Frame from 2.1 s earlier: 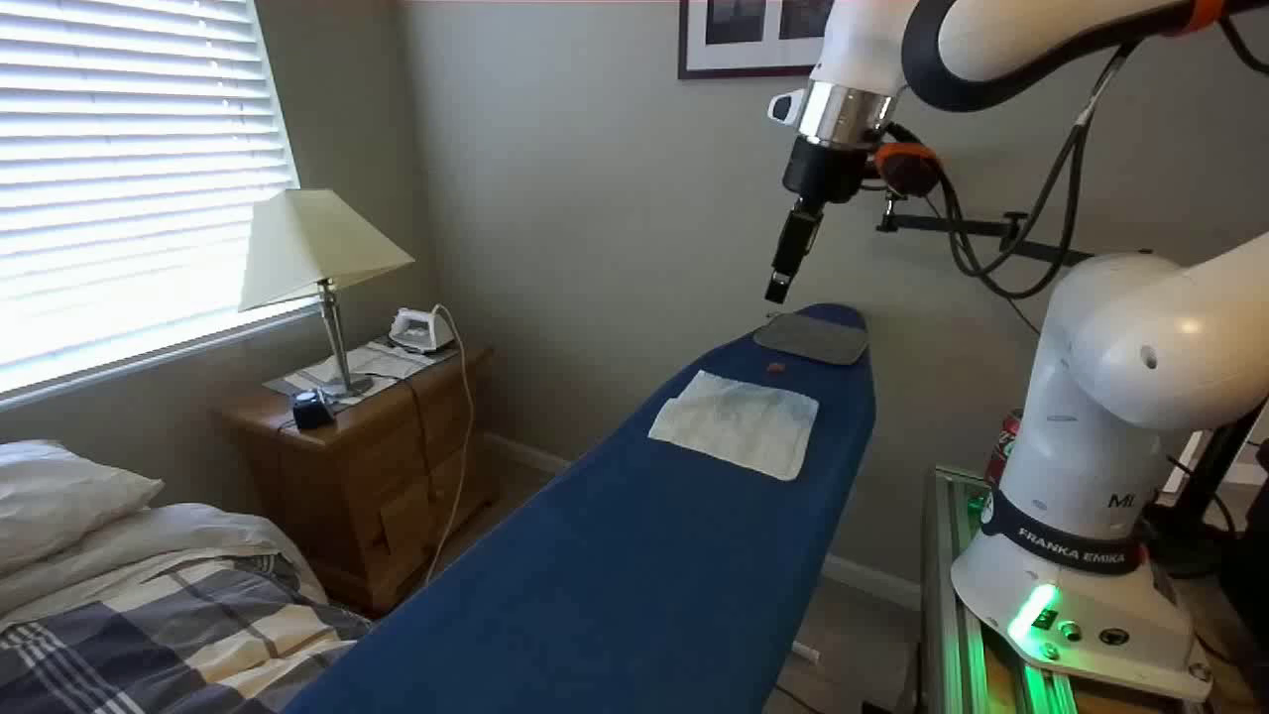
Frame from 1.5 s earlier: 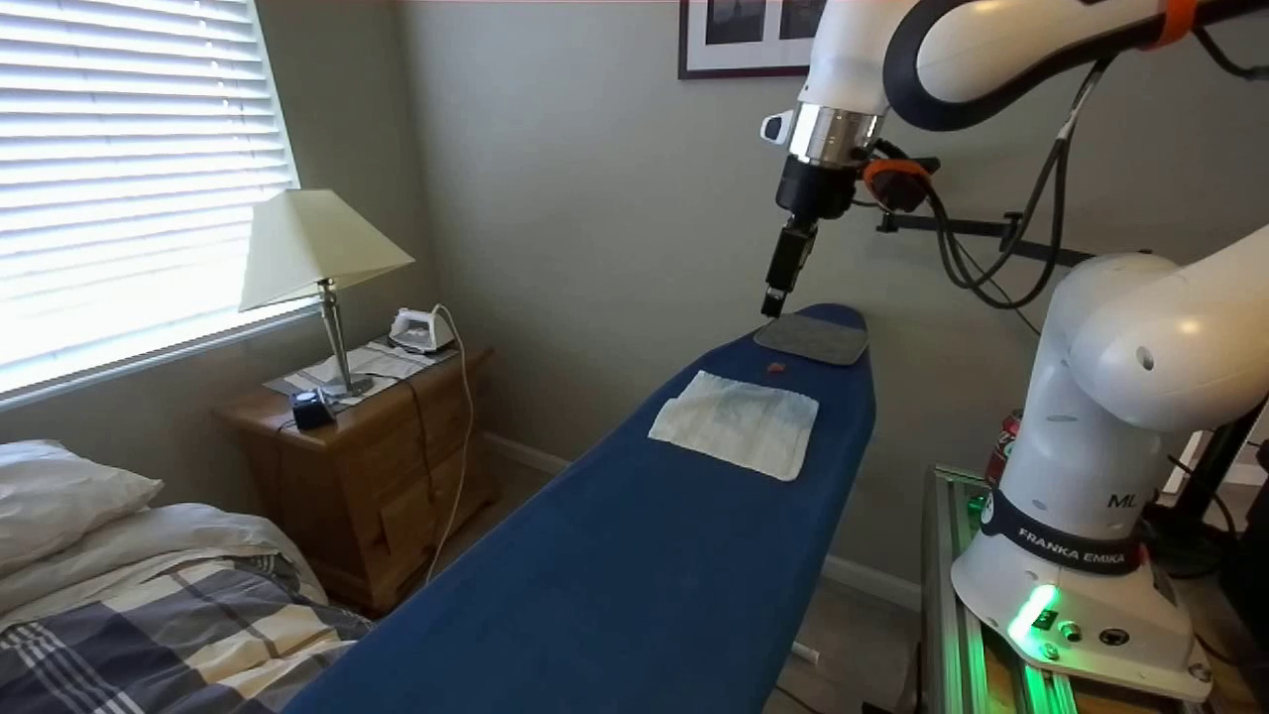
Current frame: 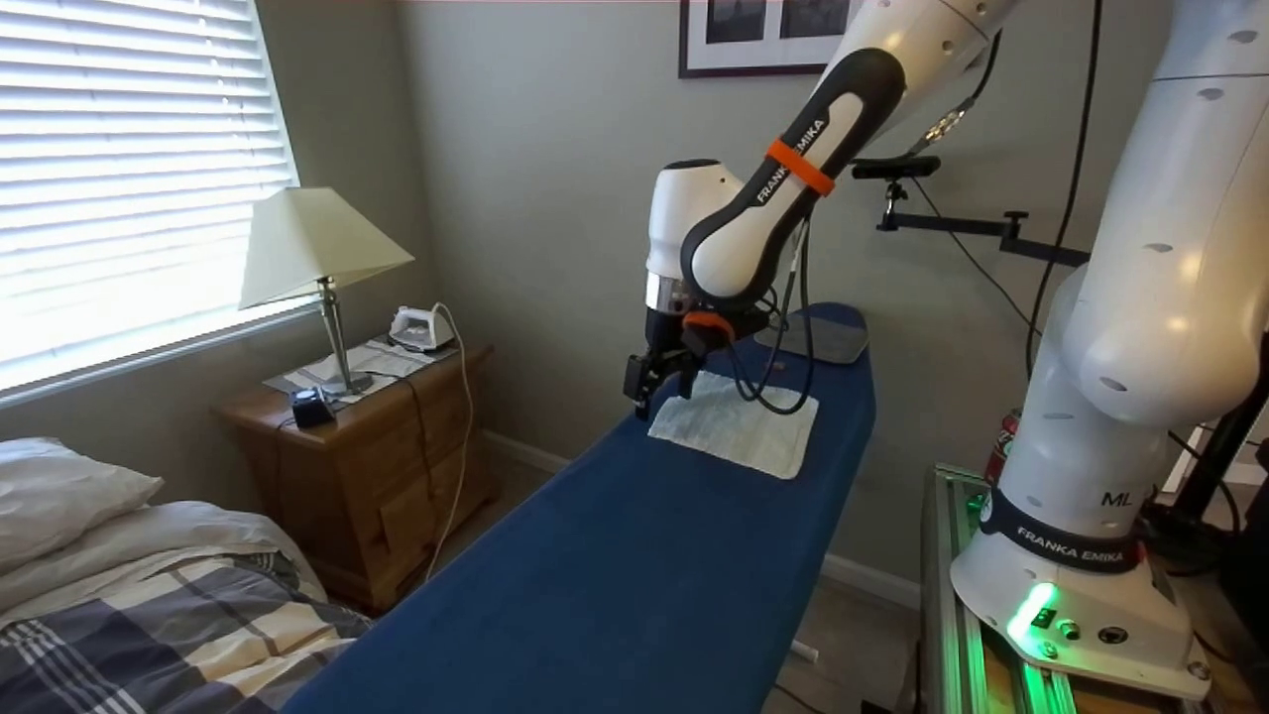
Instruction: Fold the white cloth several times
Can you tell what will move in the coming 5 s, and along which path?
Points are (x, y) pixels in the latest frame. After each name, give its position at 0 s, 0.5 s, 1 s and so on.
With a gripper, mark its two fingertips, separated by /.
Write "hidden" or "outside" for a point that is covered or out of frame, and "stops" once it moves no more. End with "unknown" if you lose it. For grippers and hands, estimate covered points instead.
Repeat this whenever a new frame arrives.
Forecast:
white cloth: (736, 422) (736, 422) (736, 422) (736, 422) (740, 422) (747, 422) (755, 422) (761, 420) stops
gripper: (683, 398)/(645, 418) (670, 426)/(643, 440) (657, 432)/(651, 435) (656, 426)/(654, 427) (674, 407)/(672, 408) (705, 398)/(703, 399) (743, 392)/(741, 393) (762, 379)/(760, 380) (779, 379)/(777, 380) (788, 381)/(786, 382) (799, 379)/(797, 380)

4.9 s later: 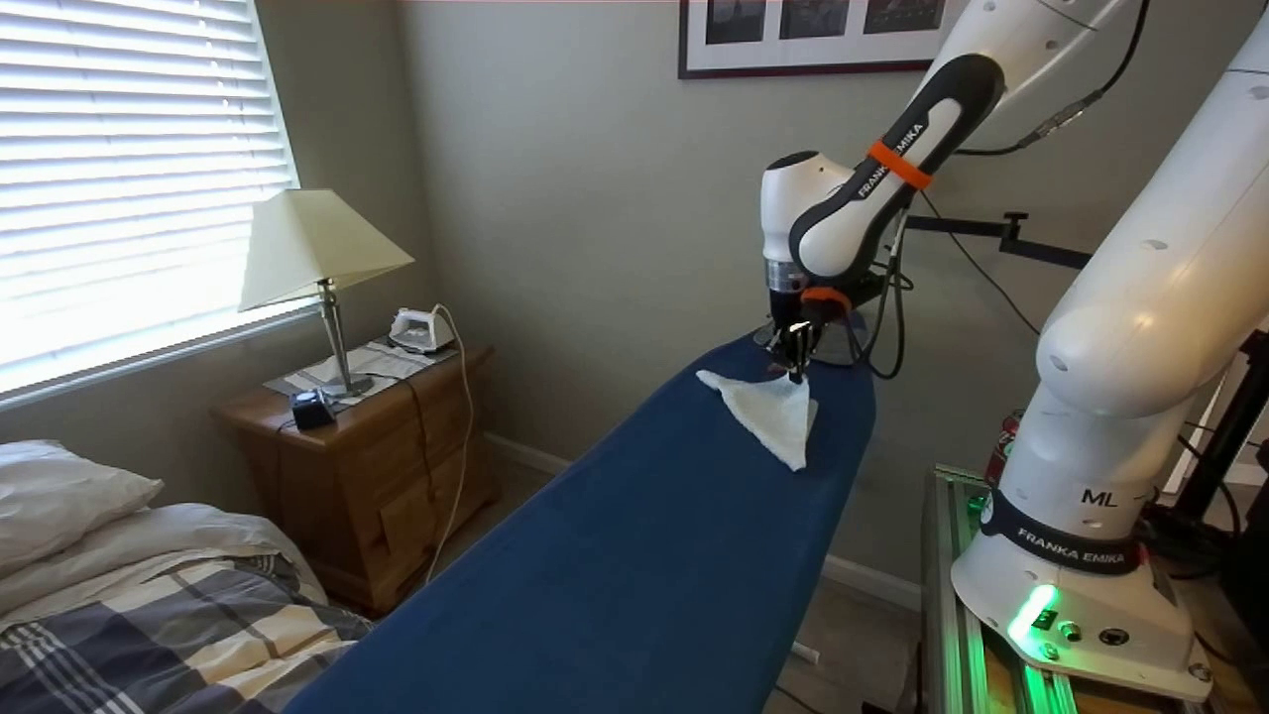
gripper: (798, 378)/(796, 379) (804, 379)/(796, 384) (804, 367)/(778, 383) (780, 374)/(742, 394) (792, 404)/(749, 423) (802, 413)/(758, 433) (803, 431)/(757, 450) (809, 448)/(764, 470) (800, 459)/(769, 474) (784, 461)/(777, 465) (774, 427)/(772, 428)

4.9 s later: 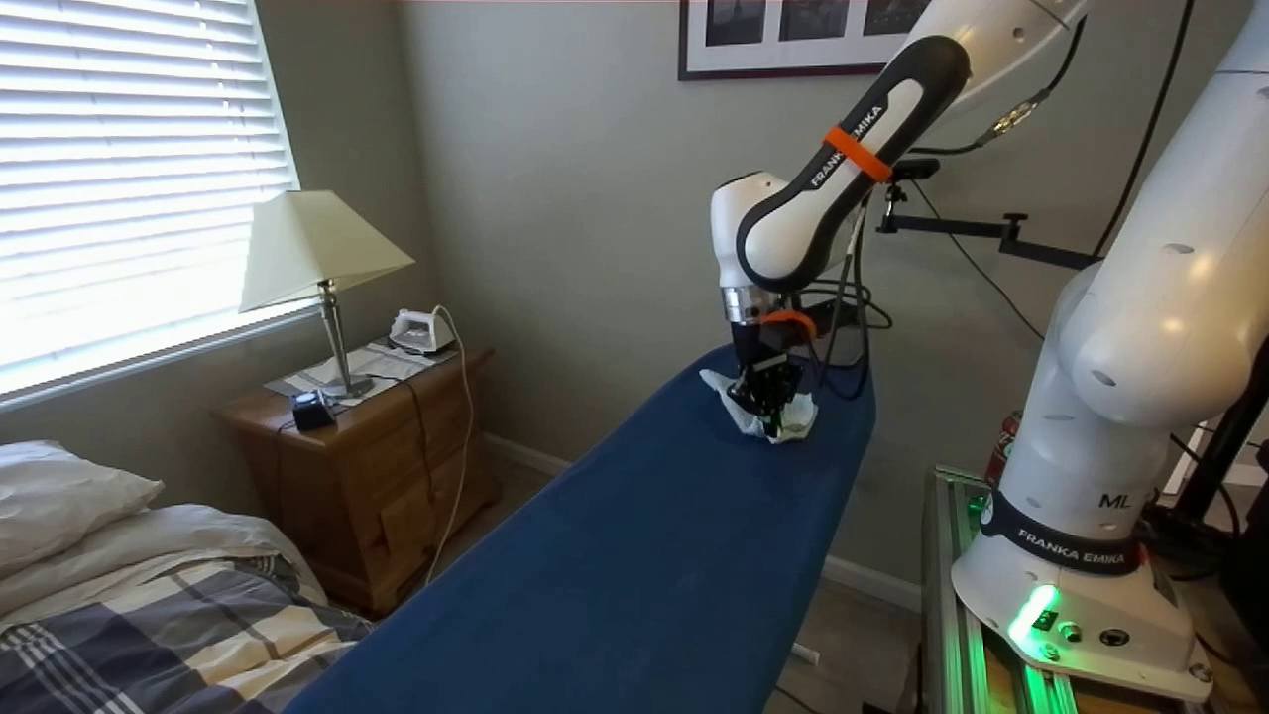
gripper: (774, 434)/(773, 434) (774, 391)/(772, 391) (778, 363)/(777, 364) (767, 357)/(766, 357) (760, 362)/(759, 363) (758, 365)/(751, 367) (766, 358)/(739, 369) (777, 347)/(739, 363) (781, 343)/(744, 359) (794, 348)/(763, 366) (805, 355)/(786, 378)

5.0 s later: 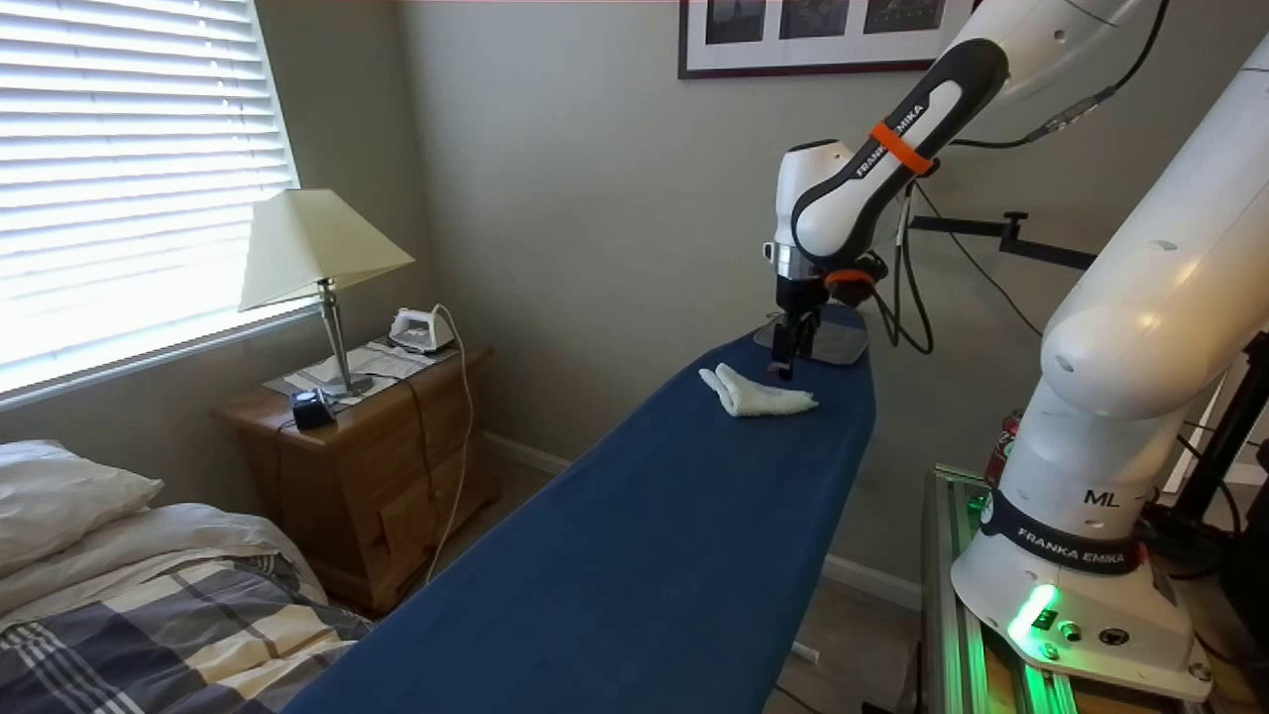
white cloth: (754, 395) (754, 395) (754, 395) (754, 395) (755, 395) (753, 392) (746, 386) (739, 383) (736, 382) stops
gripper: (805, 355)/(786, 378) (801, 365)/(794, 390) (806, 383)/(803, 408) (810, 403)/(809, 421) (808, 408)/(808, 413) (806, 403)/(806, 405) (796, 381)/(796, 382) (788, 371)/(787, 372) (769, 361)/(768, 362) (754, 355)/(753, 356) (746, 358)/(745, 359)

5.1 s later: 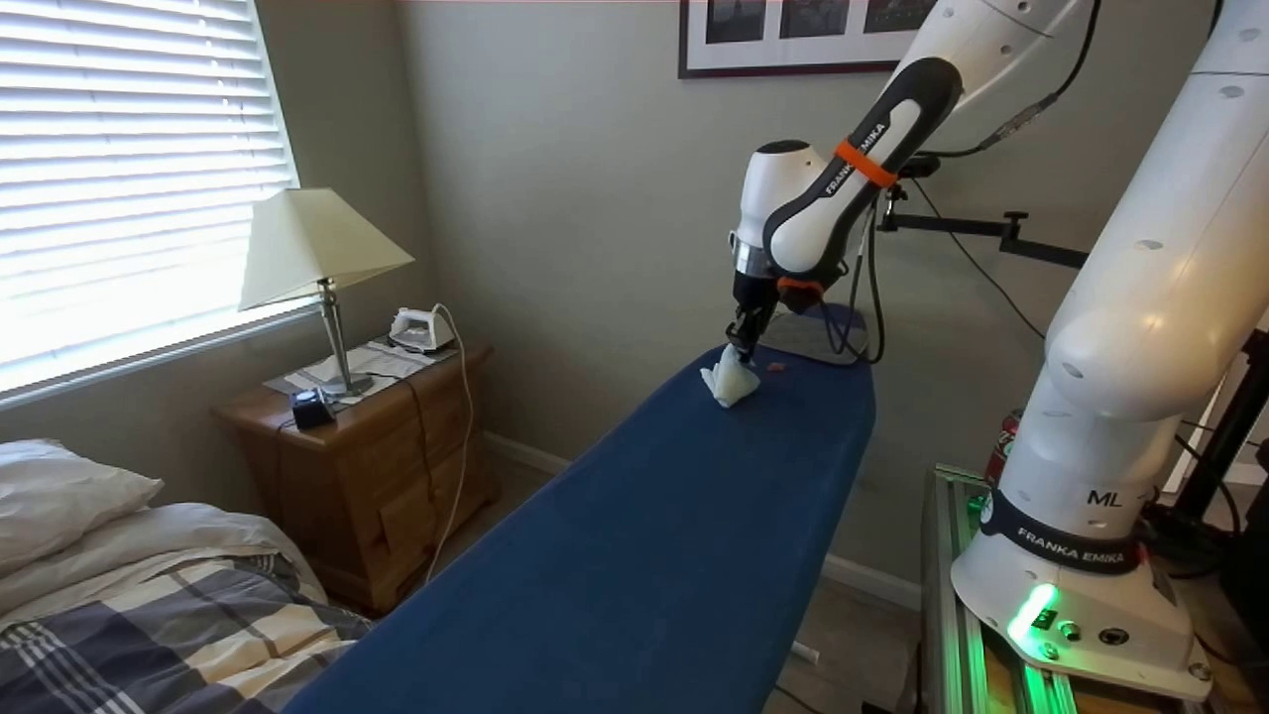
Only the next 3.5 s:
gripper: (745, 359)/(744, 360) (733, 362)/(732, 363) (725, 367)/(723, 368) (725, 358)/(712, 373) (728, 344)/(706, 370) (721, 340)/(696, 364) (728, 323)/(698, 344) (741, 295)/(708, 314)

